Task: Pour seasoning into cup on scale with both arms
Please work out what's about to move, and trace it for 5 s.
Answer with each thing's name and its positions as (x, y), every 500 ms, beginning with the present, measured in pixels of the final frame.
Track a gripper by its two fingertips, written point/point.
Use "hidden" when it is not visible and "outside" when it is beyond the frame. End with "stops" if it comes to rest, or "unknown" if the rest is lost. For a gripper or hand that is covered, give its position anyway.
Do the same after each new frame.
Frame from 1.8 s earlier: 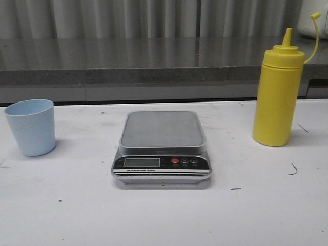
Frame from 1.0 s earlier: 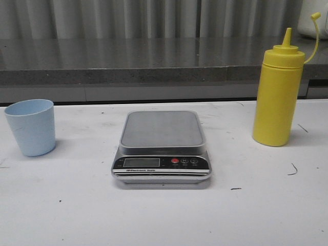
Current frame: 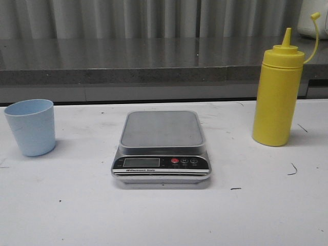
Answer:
light blue cup: (32, 127) (32, 127) (32, 127) (32, 127) (32, 127) (32, 127) (32, 127) (30, 126) (37, 105) (85, 76) (148, 61)
robot's left gripper: outside outside outside outside outside outside outside/(14, 118) outside/(6, 123) (2, 112)/(3, 112) (57, 45)/(58, 45) (133, 47)/(134, 47)

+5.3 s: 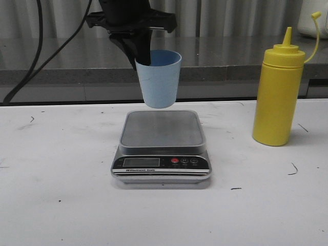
light blue cup: (159, 78) (159, 83) (159, 100) stops
robot's left gripper: (140, 64)/(142, 64) (140, 69)/(141, 69) (142, 89)/(143, 89) (136, 90)/(152, 92) (109, 8)/(133, 8) outside outside stops
robot's right gripper: outside outside outside outside outside outside outside outside outside outside (323, 105)/outside

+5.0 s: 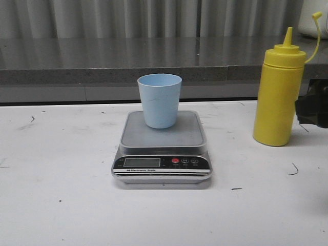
yellow squeeze bottle: (278, 93) (278, 92) (278, 92) (277, 86) (273, 72) (239, 49) (223, 48) (226, 44) (224, 33) (225, 30) (243, 34)
robot's right gripper: (322, 105)/outside (289, 106)/outside (269, 98)/(304, 93) (265, 95)/(292, 93) (255, 84)/(280, 75) (233, 75)/(246, 52) (226, 70)/(227, 45) (233, 61)/(224, 36) (234, 47)/(221, 23) (234, 44)/(221, 20) (231, 48)/(241, 23)

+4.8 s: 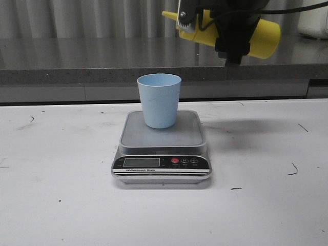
yellow squeeze bottle: (227, 31) (268, 40) (291, 54) (286, 71) (281, 82) (283, 88) (285, 91) stops
robot's right gripper: (229, 46)/(229, 20) (248, 45)/(269, 26) (281, 71)/(305, 65) (268, 79)/(291, 73) (261, 95)/(283, 90) (263, 93)/(287, 89) (270, 91)/(301, 86) (314, 115)/outside outside outside outside

